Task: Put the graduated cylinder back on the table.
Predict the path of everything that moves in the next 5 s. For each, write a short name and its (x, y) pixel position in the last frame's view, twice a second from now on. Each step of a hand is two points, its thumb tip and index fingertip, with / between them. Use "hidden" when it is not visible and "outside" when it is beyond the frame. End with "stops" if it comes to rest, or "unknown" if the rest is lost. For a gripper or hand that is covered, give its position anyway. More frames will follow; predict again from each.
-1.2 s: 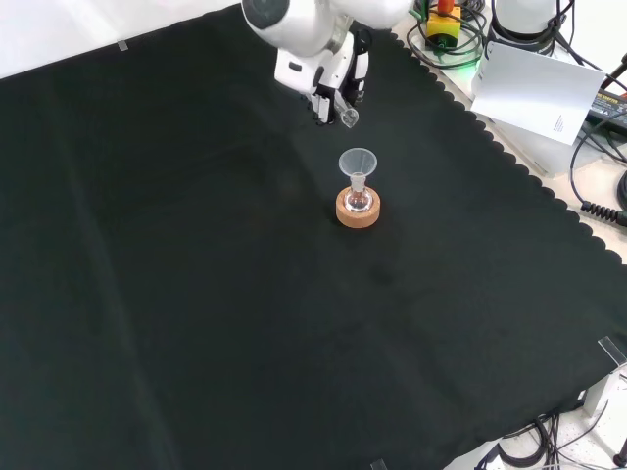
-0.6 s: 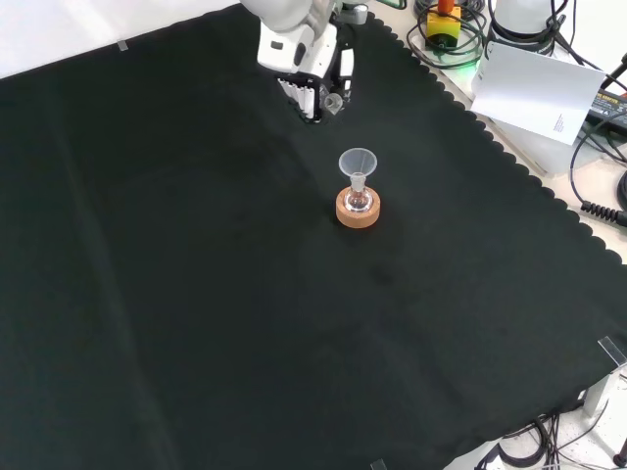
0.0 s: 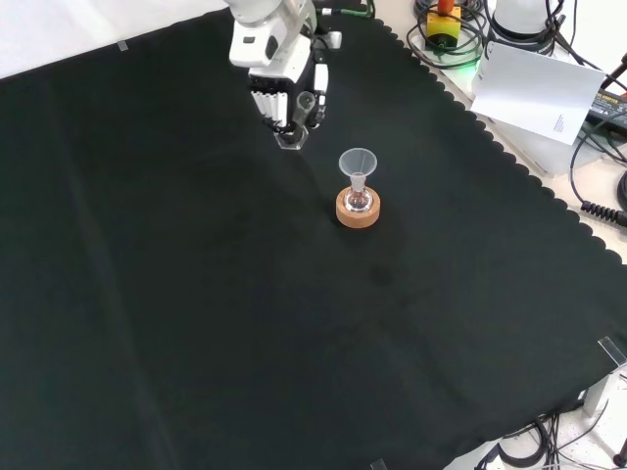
clear graduated cylinder: (298, 118) (277, 143) (265, 165) (254, 181) (240, 193) (231, 198) (229, 199) stops
five-fingered robot hand: (312, 124)/(290, 130) (290, 149)/(267, 153) (279, 172)/(255, 175) (269, 187)/(244, 190) (255, 199)/(229, 199) (246, 203)/(220, 203) (244, 203)/(216, 204) (244, 200)/(213, 203) (243, 198)/(210, 203) (243, 189)/(191, 193) (238, 165)/(177, 165)

